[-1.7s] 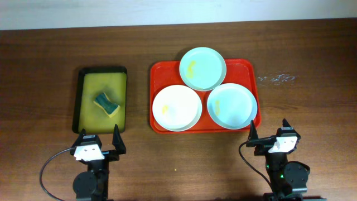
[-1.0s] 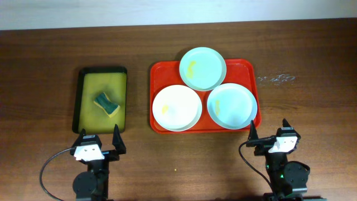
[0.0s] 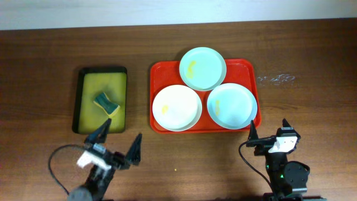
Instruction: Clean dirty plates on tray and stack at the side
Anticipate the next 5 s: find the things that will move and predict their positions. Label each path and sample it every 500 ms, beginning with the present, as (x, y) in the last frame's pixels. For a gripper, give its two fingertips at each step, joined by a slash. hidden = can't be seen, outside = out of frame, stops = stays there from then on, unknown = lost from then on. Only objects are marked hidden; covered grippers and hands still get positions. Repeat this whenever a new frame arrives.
green and yellow sponge: (107, 104) (107, 105) (107, 105) (100, 98) (93, 90) (122, 95) (151, 99) (175, 103) stops
robot's left gripper: (110, 120)/(139, 132) (95, 79)/(124, 73) (100, 110)/(113, 100) (97, 85)/(97, 85) (85, 79)/(85, 79) (131, 81)/(131, 81) (176, 102)/(184, 102) (112, 95)/(139, 85) (104, 101)/(131, 89) (105, 102)/(132, 89) (116, 101)/(137, 93)
robot's right gripper: (251, 121)/(283, 118) (251, 121)/(283, 118) (251, 121)/(283, 118) (251, 121)/(283, 118) (251, 121)/(283, 118) (251, 121)/(283, 118) (251, 121)/(283, 118) (251, 121)/(283, 118) (238, 103)/(268, 100) (196, 111)/(208, 113) (198, 105)/(204, 105)

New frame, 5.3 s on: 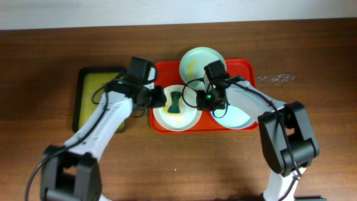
green and yellow sponge: (175, 103) (174, 104) (167, 102) (162, 100) (167, 107) (175, 105) (175, 103) (172, 107) (146, 97) (111, 94) (98, 92)
white plate: (177, 108) (177, 108) (177, 108) (175, 108) (176, 108) (177, 108) (177, 108) (177, 108) (177, 103) (179, 94) (202, 85)
robot's left gripper: (151, 100)/(163, 98) (172, 103)/(179, 104) (166, 102)/(166, 102) (161, 99)/(161, 99) (171, 109)/(171, 109) (172, 98)/(172, 98) (161, 99)/(161, 99) (163, 112)/(163, 112) (127, 83)/(127, 83) (92, 90)/(92, 90) (94, 91)/(94, 91)
robot's right gripper: (202, 107)/(202, 107) (202, 108)/(202, 108) (201, 108)/(201, 108) (201, 108)/(201, 108) (201, 108)/(201, 108) (201, 108)/(201, 108) (201, 108)/(201, 108) (201, 108)/(201, 108) (204, 91)/(204, 90) (178, 60)/(178, 60) (237, 49)/(237, 49)

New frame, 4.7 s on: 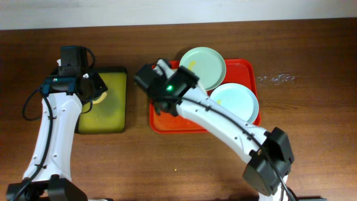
green and yellow sponge: (97, 92) (98, 92) (100, 92) (100, 92) (100, 91) (103, 92) (116, 95) (138, 97) (160, 98) (171, 97) (167, 93)
white plate: (180, 88) (222, 83) (265, 79) (288, 77) stops
pale green plate: (202, 69) (202, 69) (202, 69) (201, 69) (187, 79) (177, 95) (180, 102) stops
robot's left gripper: (93, 90)/(93, 90) (95, 90)/(95, 90) (98, 90)/(98, 90) (98, 90)/(98, 90) (98, 90)/(98, 90) (104, 90)/(104, 90) (107, 99)/(107, 99) (142, 83)/(142, 83) (168, 92)/(168, 92) (163, 95)/(163, 95) (157, 100)/(157, 100)
robot's right gripper: (184, 77)/(184, 77) (316, 63)/(316, 63) (291, 59)/(300, 64) (216, 64)/(230, 63) (216, 73)/(222, 73) (195, 101)/(195, 101) (204, 100)/(204, 100) (201, 102)/(201, 102) stops

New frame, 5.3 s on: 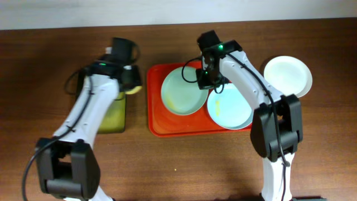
green and yellow sponge: (131, 83) (101, 86) (102, 86) (102, 86) (102, 85) (103, 85) (105, 85) (107, 89) (106, 92) (122, 85) (171, 100)
pale green plate: (185, 90) (193, 74) (218, 76) (255, 76) (288, 76) stops
light blue plate: (232, 106) (232, 106) (232, 106) (232, 106) (232, 106) (222, 103) (212, 100) (208, 99) (203, 98) (199, 99) (192, 104)
robot's left gripper: (133, 81)/(133, 81) (99, 84)/(99, 84) (99, 84)/(99, 84) (99, 84)/(99, 84) (100, 84)/(100, 84) (100, 83)/(100, 83) (101, 83)/(101, 83) (106, 85)/(106, 85) (106, 97)/(106, 97) (120, 77)/(120, 77) (185, 99)/(185, 99)
robot's right gripper: (206, 87)/(206, 87) (182, 64)/(182, 64) (235, 60)/(235, 60) (323, 80)/(324, 80) (245, 78)/(272, 85) (248, 112)/(261, 117) (227, 96)/(241, 98) (232, 97)/(232, 97) (228, 101)/(228, 101) (219, 102)/(219, 102) (213, 105)/(213, 105)

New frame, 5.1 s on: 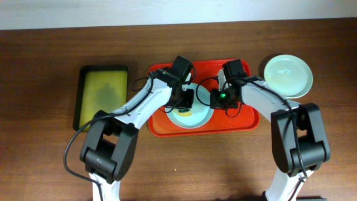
green and yellow sponge: (185, 104) (181, 99) (182, 94) (184, 98) (186, 102) (162, 97) (121, 88) (110, 95) (109, 97) stops
light blue plate: (190, 106) (189, 103) (189, 103) (189, 103) (189, 103) (189, 103) (189, 103) (189, 103) (202, 86) (214, 68) (255, 64)
robot's left gripper: (187, 103)/(187, 103) (169, 97)/(169, 97) (185, 94)/(185, 94) (192, 99)/(192, 99) (179, 95)/(179, 95) (169, 102)/(169, 102) (121, 86)/(121, 86) (108, 95)/(108, 95) (88, 88)/(111, 74) (82, 83)/(108, 68) (82, 83)/(108, 68)
robot's right gripper: (214, 105)/(214, 105) (214, 105)/(214, 105) (214, 105)/(214, 105) (214, 105)/(214, 105) (214, 105)/(214, 105) (214, 105)/(214, 105) (214, 105)/(214, 105) (214, 105)/(214, 105) (216, 106)/(216, 106) (224, 66)/(224, 66) (212, 57)/(212, 57)

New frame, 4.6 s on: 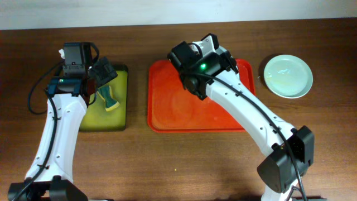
light blue plate: (216, 64) (265, 64) (305, 65) (298, 70) (291, 74) (288, 76) stops
robot's left gripper: (82, 83)/(108, 68) (82, 83)/(108, 68) (82, 83)/(108, 68) (82, 83)/(108, 68) (82, 83)/(108, 68) (82, 83)/(107, 68) (82, 83)/(107, 68) (82, 83)/(107, 68) (82, 83)/(107, 68) (79, 87)/(105, 73) (87, 110)/(122, 116)
robot's right gripper: (227, 62)/(227, 62) (230, 62)/(230, 62) (336, 72)/(336, 72) (315, 74)/(334, 88) (232, 88)/(264, 89) (231, 107)/(262, 105) (234, 127)/(263, 119) (248, 121)/(278, 118) (250, 120)/(280, 119) stops

